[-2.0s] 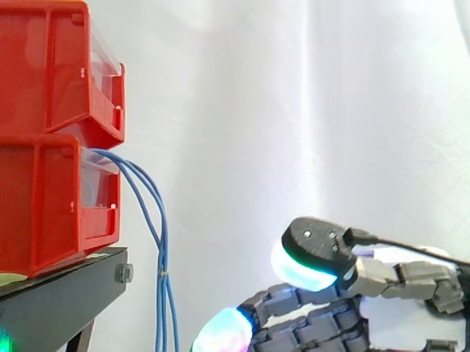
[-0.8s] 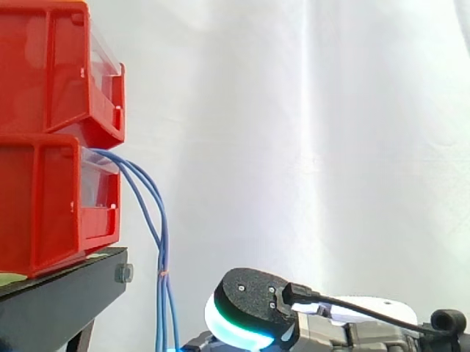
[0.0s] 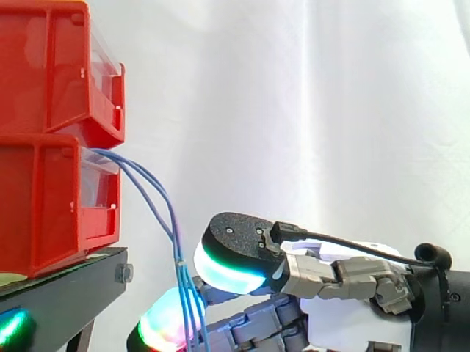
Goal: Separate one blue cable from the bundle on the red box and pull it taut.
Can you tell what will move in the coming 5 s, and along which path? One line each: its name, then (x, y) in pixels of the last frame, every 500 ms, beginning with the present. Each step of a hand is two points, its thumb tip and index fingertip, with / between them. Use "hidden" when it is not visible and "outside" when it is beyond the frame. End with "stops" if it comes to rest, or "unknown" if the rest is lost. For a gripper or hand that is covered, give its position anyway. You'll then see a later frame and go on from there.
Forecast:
blue cable: (175, 229) (192, 221) (201, 214) (225, 201) (234, 193) (228, 193) (238, 194) (243, 199) (238, 186) (240, 180) (243, 186)
blue cable: (175, 229) (192, 220) (201, 208) (222, 194) (230, 188) (224, 189) (231, 186) (233, 190) (228, 177) (232, 173) (231, 179)
blue cable: (168, 232) (189, 222) (201, 212) (222, 201) (232, 197) (193, 212) (150, 228) (159, 229) (154, 228) stops
five-fingered robot hand: (206, 268)/(169, 309) (210, 222)/(181, 261) (212, 224)/(186, 236) (219, 186)/(202, 212) (227, 171)/(213, 200) (232, 183)/(216, 207) (231, 173)/(220, 211) (227, 175)/(220, 211) (229, 178)/(215, 199) (226, 137)/(216, 193) (221, 155)/(217, 195)

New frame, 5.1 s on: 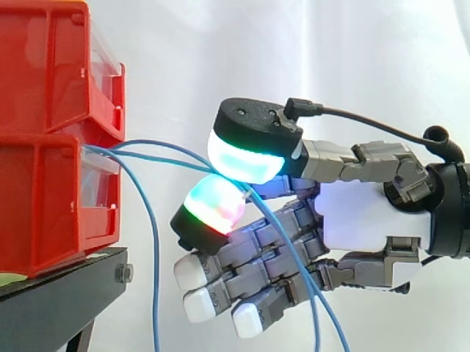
blue cable: (243, 187) (233, 179) (237, 172) (239, 168) (231, 174) (220, 183) (225, 176) (241, 153) (260, 144) (266, 141) (270, 130)
blue cable: (231, 180) (228, 171) (231, 165) (233, 163) (226, 165) (215, 176) (216, 178) (233, 156) (253, 149) (260, 144) (265, 130)
five-fingered robot hand: (220, 158)/(217, 195) (228, 181)/(214, 193) (223, 143)/(214, 185) (212, 133)/(211, 177) (216, 150)/(202, 172) (223, 175)/(198, 183) (223, 167)/(208, 194) (236, 139)/(219, 162) (247, 121)/(235, 153) (248, 111)/(240, 145) (251, 95)/(242, 131)

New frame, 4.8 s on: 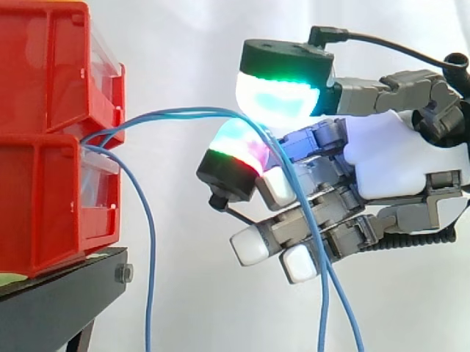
blue cable: (267, 135) (273, 122) (282, 124) (290, 112) (294, 103) (295, 102) (295, 101) (300, 95) stops
blue cable: (263, 136) (269, 121) (279, 123) (290, 111) (292, 99) (287, 94) (282, 88) (293, 87) (290, 87) (296, 88) (294, 91)
five-fingered robot hand: (249, 103)/(242, 138) (253, 84)/(243, 120) (262, 90)/(256, 126) (272, 82)/(269, 118) (281, 77)/(275, 110) (288, 80)/(276, 108) (295, 84)/(277, 107) (275, 62)/(281, 102) (274, 59)/(280, 104) (273, 54)/(280, 103) (285, 65)/(280, 104)

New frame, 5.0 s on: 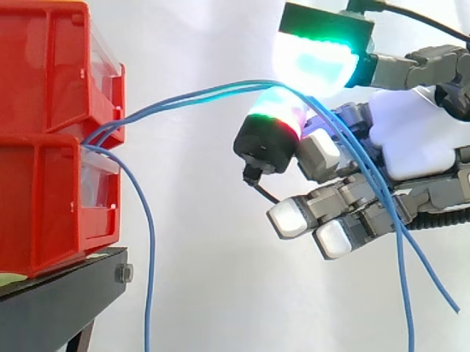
blue cable: (297, 93) (298, 87) (303, 87) (308, 87) (313, 87) (312, 98) (309, 105) (321, 99) (324, 100) (323, 80) (321, 76)
blue cable: (294, 91) (277, 111) (288, 109) (300, 108) (311, 106) (311, 116) (250, 157) (191, 190) (197, 188) (195, 185) (187, 186)
five-fingered robot hand: (285, 65)/(280, 104) (300, 78)/(275, 98) (290, 71)/(277, 96) (280, 64)/(279, 93) (269, 56)/(281, 91) (275, 72)/(286, 107) (283, 84)/(294, 119) (296, 79)/(306, 114) (307, 82)/(313, 117) (308, 60)/(313, 98) (305, 54)/(307, 92)

